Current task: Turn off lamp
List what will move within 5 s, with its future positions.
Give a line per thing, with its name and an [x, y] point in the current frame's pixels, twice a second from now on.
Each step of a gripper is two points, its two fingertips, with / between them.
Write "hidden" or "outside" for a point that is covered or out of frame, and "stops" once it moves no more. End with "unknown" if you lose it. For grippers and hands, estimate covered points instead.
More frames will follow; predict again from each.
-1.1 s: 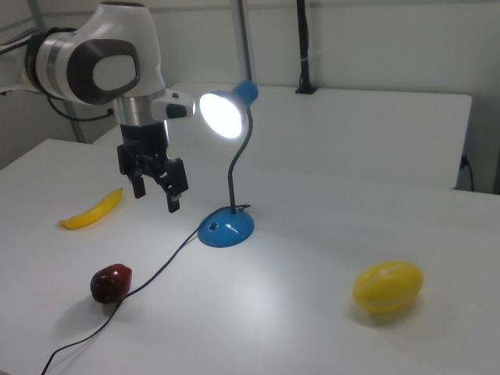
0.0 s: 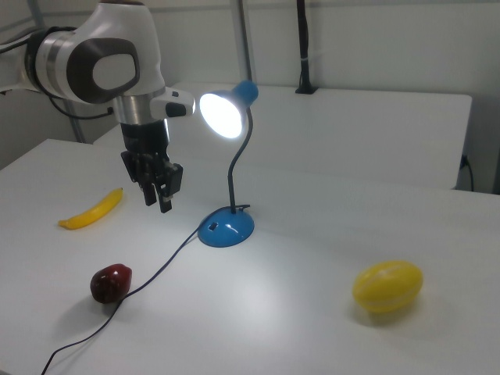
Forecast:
robot gripper: [152, 204]/[165, 211] [168, 204]/[178, 210] [184, 205]/[191, 208] [199, 206]/[202, 208] [201, 209]/[204, 211] [203, 213]/[207, 214] [205, 216]/[208, 217] [205, 216]/[208, 218] [208, 221]/[211, 223] [211, 227]/[214, 228] [209, 227]/[212, 228]

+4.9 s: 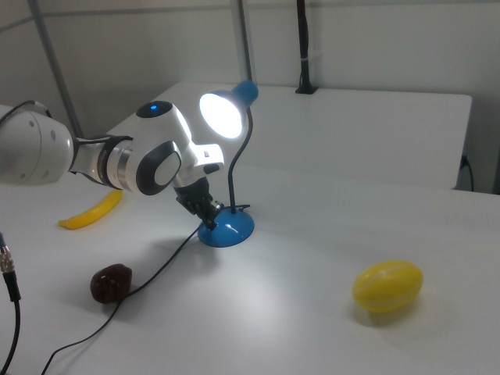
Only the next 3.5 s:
robot gripper: [209, 227]/[212, 228] [209, 227]/[212, 229] [209, 227]/[212, 229] [209, 227]/[212, 229] [196, 224]/[199, 226] [183, 220]/[186, 222] [165, 212]/[176, 216] [143, 195]/[172, 207]

